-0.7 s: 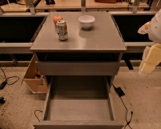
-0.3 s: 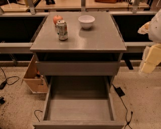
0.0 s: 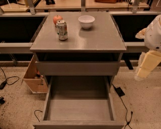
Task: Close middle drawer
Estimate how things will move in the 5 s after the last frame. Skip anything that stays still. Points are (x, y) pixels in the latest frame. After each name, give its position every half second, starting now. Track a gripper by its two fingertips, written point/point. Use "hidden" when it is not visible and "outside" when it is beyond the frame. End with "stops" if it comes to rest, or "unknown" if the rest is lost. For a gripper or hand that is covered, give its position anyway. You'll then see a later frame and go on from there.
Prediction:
gray wooden drawer: (79, 104) (79, 104) (79, 104) (79, 104) (79, 104) (79, 104) (79, 104) (79, 104) (79, 103) (79, 102) (79, 99)
robot gripper with yellow fingers: (136, 37)/(137, 78) (127, 70)/(125, 91) (121, 89)/(119, 101) (118, 102)/(116, 110) (115, 115)/(113, 118) (110, 120)/(109, 123) outside outside outside (100, 128)/(99, 128) (98, 127)/(97, 127)

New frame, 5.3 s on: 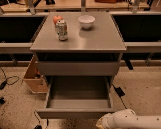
gray wooden drawer: (79, 97) (79, 96) (79, 94) (79, 92) (79, 90) (79, 89) (79, 87) (79, 85) (79, 84) stops
robot gripper with yellow fingers: (96, 124)/(96, 126) (94, 120)/(94, 121) (94, 116)/(93, 118) (93, 113)/(93, 114) (94, 108)/(93, 110) (94, 104)/(94, 106) (94, 100)/(94, 101) (95, 94)/(95, 96) (96, 90)/(96, 92) (96, 90)/(95, 93) (97, 88)/(95, 97)

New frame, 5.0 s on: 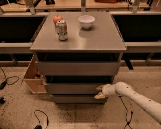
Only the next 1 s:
robot gripper with yellow fingers: (97, 88)/(95, 97) (98, 87)/(96, 100) (98, 92)/(97, 97)

